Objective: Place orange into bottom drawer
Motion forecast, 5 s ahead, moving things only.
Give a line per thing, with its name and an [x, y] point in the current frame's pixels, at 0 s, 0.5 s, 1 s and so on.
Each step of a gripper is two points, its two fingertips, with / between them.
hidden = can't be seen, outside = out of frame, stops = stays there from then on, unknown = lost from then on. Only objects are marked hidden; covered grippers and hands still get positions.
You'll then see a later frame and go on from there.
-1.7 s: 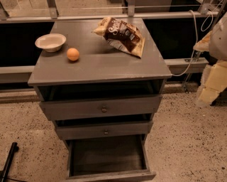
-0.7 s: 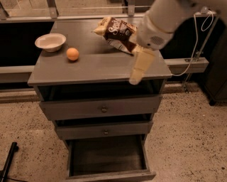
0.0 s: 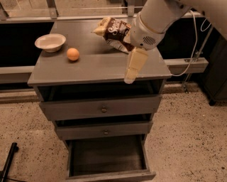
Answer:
orange: [73, 54] [73, 54] [73, 54] [73, 54] [73, 54] [73, 54] [73, 54] [73, 54] [72, 55] [71, 55] [70, 50]
robot gripper: [128, 81]/[124, 40] [116, 72]/[115, 31] [103, 63]/[106, 21] [94, 59]/[99, 26] [85, 55]/[91, 30] [77, 53]/[84, 33] [72, 56]/[78, 36] [68, 60]/[73, 42] [68, 61]/[73, 48] [67, 61]/[72, 48] [67, 59]/[70, 42]

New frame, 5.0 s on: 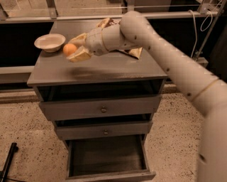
orange: [70, 50] [78, 53] [86, 56] [92, 63] [99, 77] [105, 85] [104, 85] [104, 85] [103, 86] [103, 89] [105, 96]
robot gripper: [67, 59]/[70, 42] [75, 62]/[78, 44] [82, 65]/[86, 47] [88, 72]/[92, 54] [95, 85]/[98, 68] [100, 92]/[104, 76] [100, 92]/[104, 76] [99, 93]/[102, 76] [99, 94]/[101, 77] [99, 97]/[100, 79] [103, 106]/[100, 87]

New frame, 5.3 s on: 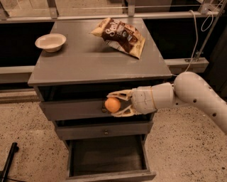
orange: [113, 105] [117, 111] [128, 128] [132, 137] [132, 143] [131, 151] [129, 159] [128, 158] [124, 154] [121, 151] [122, 152]
robot gripper: [112, 114]/[107, 96] [116, 120]/[112, 103] [126, 136]/[125, 120] [130, 145]/[129, 130] [129, 150]/[130, 136] [128, 157]/[130, 144] [126, 164]/[129, 152] [124, 162]/[128, 151] [120, 158]/[124, 148] [117, 155]/[122, 146] [118, 156]/[123, 146]

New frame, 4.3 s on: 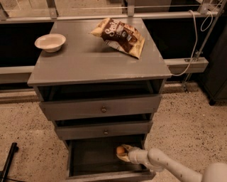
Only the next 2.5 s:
orange: [121, 151] [122, 152] [122, 152] [123, 154] [121, 156] [120, 157]
robot gripper: [117, 155]/[122, 145] [118, 156]/[123, 146] [119, 156]/[124, 147] [119, 158]/[125, 147] [119, 163]/[126, 145] [118, 166]/[126, 144]

